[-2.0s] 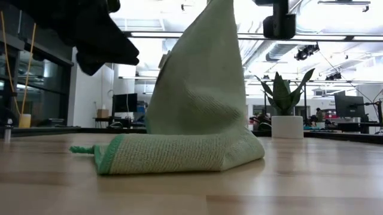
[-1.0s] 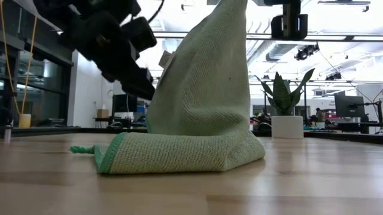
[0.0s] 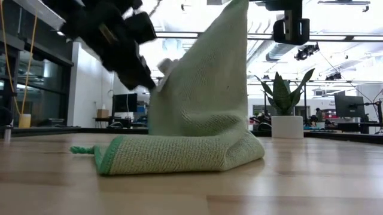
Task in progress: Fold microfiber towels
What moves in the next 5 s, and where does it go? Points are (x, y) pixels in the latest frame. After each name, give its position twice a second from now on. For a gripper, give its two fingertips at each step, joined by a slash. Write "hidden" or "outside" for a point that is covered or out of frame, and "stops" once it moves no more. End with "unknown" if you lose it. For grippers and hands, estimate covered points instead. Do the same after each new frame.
green microfiber towel with tags: (194, 108) (147, 100) (123, 100) (116, 110) (112, 122) (111, 127) (113, 124) (132, 107) (162, 83) (186, 65) (188, 75)
robot's left gripper: (155, 77)/(154, 77) (118, 19)/(118, 19) outside outside outside outside outside outside outside outside outside
robot's right gripper: outside (225, 24)/(227, 28) (170, 22)/(177, 50) (214, 61)/(221, 78) (203, 97)/(213, 102) (194, 115)/(203, 118) (193, 111)/(194, 111) (214, 42)/(214, 42) outside outside outside

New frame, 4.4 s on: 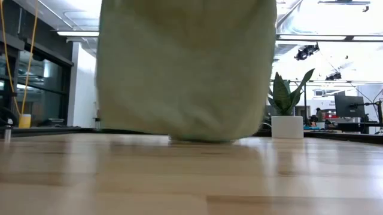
green microfiber towel with tags: (186, 63) (188, 73) (190, 83) (188, 100) (181, 122) (187, 135) (189, 142) stops
robot's left gripper: outside outside outside outside (48, 67)/(48, 67) (66, 84)/(66, 84) (77, 85)/(77, 85) (75, 84)/(75, 84) (79, 60)/(79, 60) (78, 84)/(78, 84) (33, 122)/(33, 122)
robot's right gripper: outside outside outside (350, 42)/(350, 42) (289, 74)/(289, 74) (291, 116)/(291, 116) (284, 116)/(284, 116) (283, 108)/(290, 100) (321, 103)/(336, 108) (295, 94)/(310, 111) (289, 110)/(306, 127)

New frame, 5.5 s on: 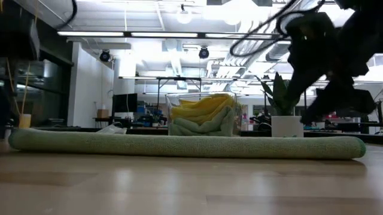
green microfiber towel with tags: (187, 145) (187, 145) (187, 145) (182, 145) (181, 145) (182, 146) (183, 143) (187, 123) (186, 121) (181, 133) (181, 137)
robot's left gripper: outside (27, 61)/(27, 60) (43, 108)/(17, 109) (17, 136)/outside (4, 138)/(1, 138) (2, 139)/(0, 139) (4, 138)/(3, 139) outside outside (25, 100)/(25, 100) (33, 104)/(33, 104)
robot's right gripper: (287, 107)/(302, 125) (284, 66)/(293, 91) (285, 69)/(294, 93) (290, 58)/(298, 86) (325, 81)/(308, 93) (356, 160)/(327, 151) (364, 167)/(353, 163) outside (375, 92)/(375, 92) (325, 108)/(325, 108) (320, 111)/(320, 111)

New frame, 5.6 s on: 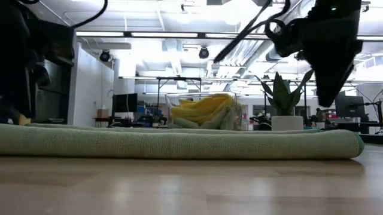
green microfiber towel with tags: (180, 142) (180, 142) (180, 142) (179, 142) (179, 142) (178, 143) (212, 140) (245, 136) (278, 133) (269, 128) (248, 122)
robot's left gripper: (27, 106)/(21, 101) outside outside outside outside outside outside (47, 124)/(47, 124) (103, 137)/(103, 137) (130, 145)/(130, 145) (133, 145)/(133, 145)
robot's right gripper: (320, 108)/(323, 109) outside (343, 118)/(362, 139) (318, 139)/(339, 162) (306, 134)/(330, 159) (311, 144)/(324, 156) (375, 149)/(375, 149) outside (362, 81)/(362, 81) (307, 84)/(307, 84) (220, 64)/(220, 64)

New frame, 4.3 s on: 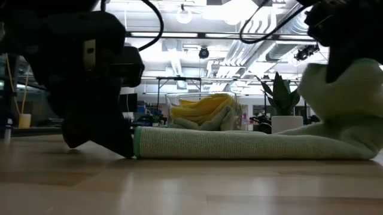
green microfiber towel with tags: (276, 131) (259, 124) (232, 119) (227, 125) (223, 130) (221, 132) (221, 132) (221, 132) (221, 133) (226, 134) (224, 102)
robot's left gripper: (125, 143)/(125, 143) (132, 145)/(132, 145) (134, 144)/(134, 144) (135, 144)/(135, 144) (136, 143)/(136, 143) (121, 115)/(121, 115) (128, 44)/(128, 44) (135, 37)/(135, 37) outside outside outside
robot's right gripper: (336, 84)/(336, 84) (249, 69)/(249, 70) (192, 64)/(192, 64) (182, 80)/(182, 80) (167, 59)/(182, 85) (214, 35)/(230, 63) (249, 30)/(250, 60) (238, 105)/(220, 103) (244, 164)/(224, 149) (247, 183)/(240, 173) (252, 140)/(252, 139)

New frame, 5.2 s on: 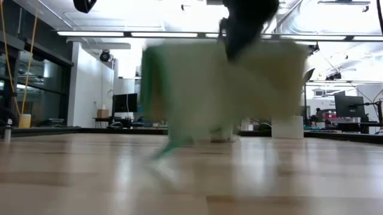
green microfiber towel with tags: (223, 87) (213, 47) (208, 54) (205, 72) (202, 91) (218, 96) (232, 101) (238, 109) (241, 114) (239, 110) (239, 110)
clear plastic bin of towels: (204, 117) (204, 117) (204, 117) (204, 117) (204, 117) (210, 117) (216, 117) (225, 117) stops
robot's right gripper: (232, 75)/(232, 75) (211, 20)/(211, 20) (218, 57)/(218, 57) (210, 78)/(210, 78) (202, 70)/(202, 70) (221, 98)/(221, 98) (230, 94)/(230, 94) (236, 110)/(236, 110) (236, 123)/(236, 123) (227, 100)/(234, 99) (219, 55)/(226, 63)

